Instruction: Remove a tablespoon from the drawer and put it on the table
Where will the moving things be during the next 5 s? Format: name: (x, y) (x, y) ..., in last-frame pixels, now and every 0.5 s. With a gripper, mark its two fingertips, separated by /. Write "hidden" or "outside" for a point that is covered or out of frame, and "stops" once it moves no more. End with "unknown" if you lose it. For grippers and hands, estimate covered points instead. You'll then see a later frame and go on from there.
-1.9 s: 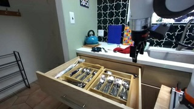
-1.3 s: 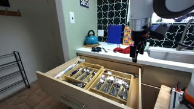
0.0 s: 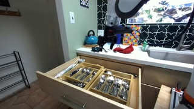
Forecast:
gripper: (110, 49)/(101, 51) (101, 56)/(91, 57) (99, 62)/(89, 62) (98, 62)/(88, 61) (95, 64)/(85, 62) (93, 69)/(85, 68) (92, 72)/(86, 70) (90, 73)/(86, 72) (88, 74)/(85, 73) stops

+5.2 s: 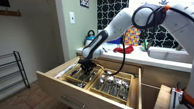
silver tablespoon: (85, 74) (85, 74) (85, 74) (85, 74) (85, 74) (85, 74) (85, 74) (85, 74) (85, 73) (86, 67) (92, 57)
gripper: (86, 74)/(85, 74) (86, 74)/(85, 74) (86, 74)/(84, 74) (86, 75)/(85, 74) (87, 74)/(85, 74) (88, 74)/(85, 74) (86, 74)/(86, 74) (85, 74)/(85, 74) (85, 73)/(85, 73) (86, 66)/(86, 66) (92, 57)/(92, 57)

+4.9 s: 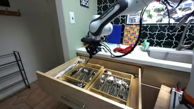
silver tablespoon: (90, 58) (102, 49) (113, 45) (115, 44) (118, 45) (121, 44) (122, 46) (122, 49) (121, 50) (119, 51) (119, 52)
gripper: (91, 58)/(90, 58) (102, 50)/(101, 50) (114, 45)/(113, 45) (115, 44)/(115, 44) (118, 46)/(118, 45) (121, 45)/(121, 45) (122, 47)/(122, 46) (121, 50)/(121, 49) (120, 51)/(120, 50) (119, 52)/(119, 52) (119, 52)/(119, 52)

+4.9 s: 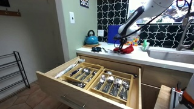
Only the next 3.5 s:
gripper: (119, 52)/(119, 52) (119, 52)/(119, 52) (118, 53)/(118, 52) (117, 52)/(118, 50) (117, 48)/(116, 44) (121, 43)/(117, 39) (125, 42)/(118, 37) (127, 42)/(119, 37)

